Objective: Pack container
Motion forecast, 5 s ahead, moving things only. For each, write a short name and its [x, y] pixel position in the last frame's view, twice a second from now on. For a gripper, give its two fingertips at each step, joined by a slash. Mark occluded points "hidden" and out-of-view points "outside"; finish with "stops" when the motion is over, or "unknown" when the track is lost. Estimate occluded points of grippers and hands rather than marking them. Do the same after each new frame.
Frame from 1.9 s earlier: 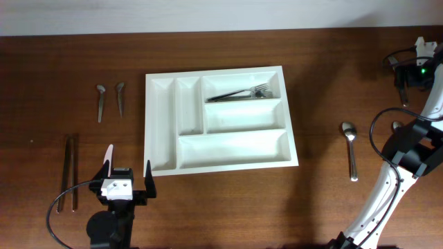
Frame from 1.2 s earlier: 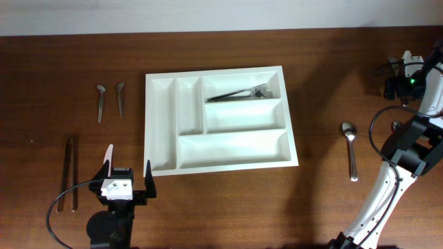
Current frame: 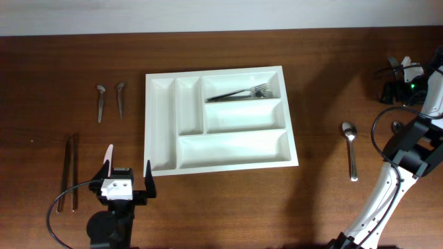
metal fork: [398, 82] [397, 82] [396, 82] [396, 82] [395, 82] [395, 81] [394, 81] [394, 78] [389, 67] [376, 46] [358, 26]
robot's right gripper: [382, 101]/[410, 101] [382, 101]/[410, 102] [389, 101]/[405, 101] [393, 97]/[407, 97] [394, 94]/[404, 94] [395, 93]/[398, 93] [396, 94]/[397, 93] [396, 93]/[397, 93] [394, 78]/[395, 78] [380, 58]/[381, 58] [352, 32]/[352, 33]

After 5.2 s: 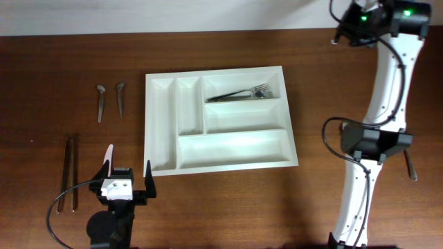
metal fork: [345, 19] [311, 19] [284, 30] [262, 57] [263, 64] [250, 78] [248, 85] [246, 85] [240, 88] stops
robot's right gripper: [334, 29]/[335, 29] [297, 28]/[298, 29] [270, 37]/[270, 38] [246, 60]/[246, 60] [246, 66]/[246, 67] [235, 78]/[235, 79] [236, 87]/[236, 88] [230, 84]/[231, 86] [228, 74]/[232, 88] [225, 23]/[251, 42] [281, 40]/[318, 36]

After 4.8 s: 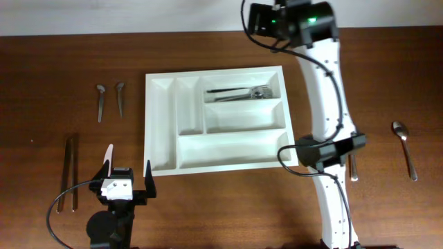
robot's right gripper: [256, 23]/[291, 26] [306, 33]/[346, 25] [316, 94]/[354, 83] [341, 147]/[376, 144] [337, 148]/[369, 147] [335, 147]/[367, 145] [332, 154]/[363, 153] [337, 149]/[359, 148] [334, 154]/[357, 153] [338, 154]/[360, 154] [342, 158]/[365, 158]

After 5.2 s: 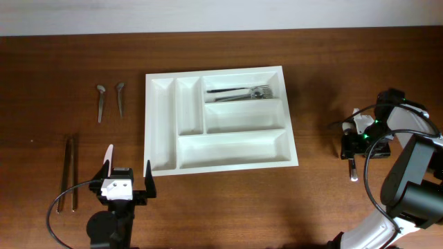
large metal spoon: [351, 149] [351, 149] [352, 150] [353, 150] [352, 149] [352, 149] [352, 149] [352, 149] [351, 148] [349, 140] [338, 107]
robot's right gripper: [343, 158]/[365, 157] [343, 159]/[364, 158] [350, 159]/[356, 159] [352, 157]/[355, 157] [348, 146]/[352, 146] [345, 146]/[356, 145] [345, 146]/[356, 145] [344, 147]/[354, 147] [349, 147]/[349, 147] [350, 139]/[350, 139] [354, 105]/[354, 105]

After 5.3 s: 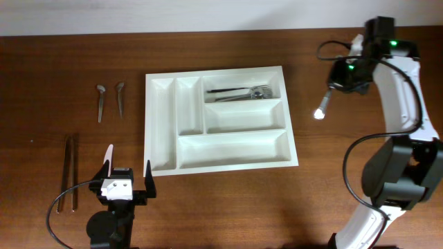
large metal spoon: [331, 88] [289, 81] [259, 88] [254, 98] [253, 107] [252, 114] [250, 118] [248, 121] stops
robot's right gripper: [328, 84]/[329, 84] [284, 76]/[284, 77] [261, 86]/[261, 86] [248, 97]/[248, 98] [252, 104]/[252, 104] [254, 111]/[254, 113] [253, 113]/[253, 115] [252, 108]/[253, 119] [236, 81]/[247, 109] [240, 71]/[260, 94] [292, 67]/[326, 66]

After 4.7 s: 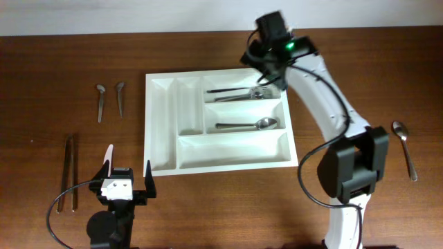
robot's right gripper: [253, 58]/[280, 75] [319, 88]/[354, 81] [383, 109]/[420, 103] [404, 121]/[438, 117] [395, 146]/[426, 142] [396, 146]/[427, 144] [391, 147]/[421, 146] [389, 149]/[418, 148] [388, 152]/[416, 150] [396, 152]/[407, 151] [402, 151]/[402, 151]

